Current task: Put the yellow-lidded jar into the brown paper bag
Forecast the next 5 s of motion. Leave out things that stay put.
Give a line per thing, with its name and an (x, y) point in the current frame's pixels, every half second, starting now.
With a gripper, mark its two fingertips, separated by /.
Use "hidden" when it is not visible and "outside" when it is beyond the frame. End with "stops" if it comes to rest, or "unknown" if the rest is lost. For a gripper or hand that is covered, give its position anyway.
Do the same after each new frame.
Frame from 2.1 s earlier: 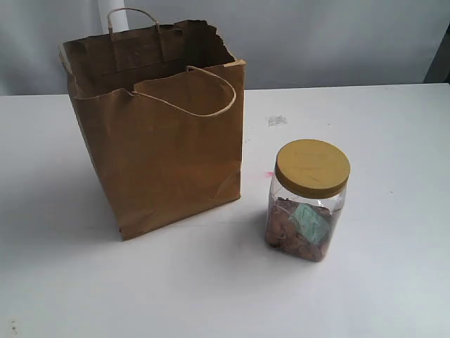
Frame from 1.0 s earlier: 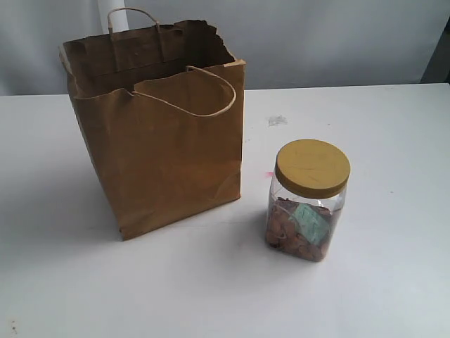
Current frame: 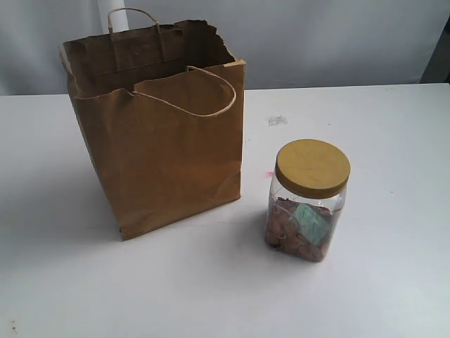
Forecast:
yellow-lidded clear jar: (307, 200) (307, 200) (307, 200) (307, 200) (307, 200) (307, 200) (307, 200) (315, 174) (329, 124) (337, 21) (273, 0)
robot's right gripper: outside (356, 121)/(356, 121) (323, 130)/(323, 130) (286, 137)/(354, 115) (289, 146)/(345, 105) (281, 167)/(335, 132) (280, 179)/(333, 145) (283, 179)/(332, 148) (289, 134)/(347, 105) outside outside

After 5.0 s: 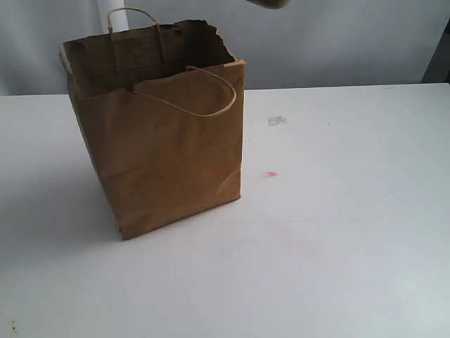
yellow-lidded clear jar: (273, 0) (129, 0) (139, 42) (149, 92) hidden hidden hidden hidden hidden hidden hidden
robot's right gripper: outside outside outside (114, 58)/(173, 38) (129, 115)/(179, 92) (132, 124)/(181, 100) (129, 124)/(183, 99) (120, 89)/(179, 65) (142, 20)/(151, 17) (192, 39)/(192, 39) (295, 114)/(295, 114)

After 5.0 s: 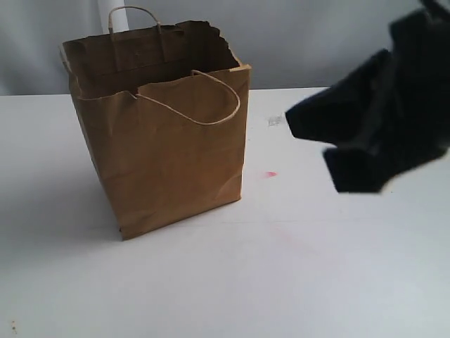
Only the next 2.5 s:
robot's right gripper: (295, 114)/(295, 114) (370, 198)/(370, 198) (369, 209)/(369, 209) (421, 177)/(421, 177) outside outside

